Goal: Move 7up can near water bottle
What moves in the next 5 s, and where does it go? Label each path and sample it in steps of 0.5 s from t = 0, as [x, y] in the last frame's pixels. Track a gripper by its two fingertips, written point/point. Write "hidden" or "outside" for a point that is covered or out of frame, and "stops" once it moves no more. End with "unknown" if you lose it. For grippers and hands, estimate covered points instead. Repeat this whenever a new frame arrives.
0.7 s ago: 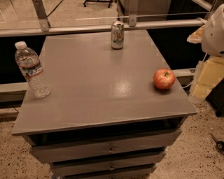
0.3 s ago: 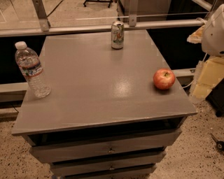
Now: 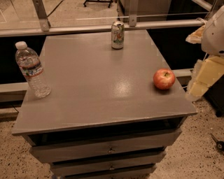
robot gripper: [190, 99]/[187, 40] [165, 75]/[173, 26] [156, 66]/[169, 20] [151, 65]/[167, 21] [136, 61]/[157, 27] [121, 54]/[145, 30] [113, 48]/[135, 28] [109, 46]/[129, 28] [107, 43]/[123, 27] [108, 39]/[117, 27] [110, 36]/[116, 26]

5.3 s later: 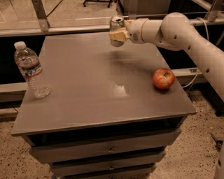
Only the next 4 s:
7up can: [117, 31] [100, 38] [84, 48] [73, 55] [63, 62] [58, 64] [51, 66] [53, 72] [51, 71]
clear plastic water bottle: [33, 71] [33, 71] [33, 71] [33, 71] [33, 71] [32, 71] [30, 71] [29, 72] [28, 73]
robot gripper: [110, 35]/[116, 24] [93, 45]/[99, 30] [77, 56]/[83, 38] [67, 63]/[72, 45] [57, 70]/[62, 52] [51, 72]/[57, 54] [43, 74]/[50, 57] [44, 84]/[51, 53] [48, 92]/[57, 53]

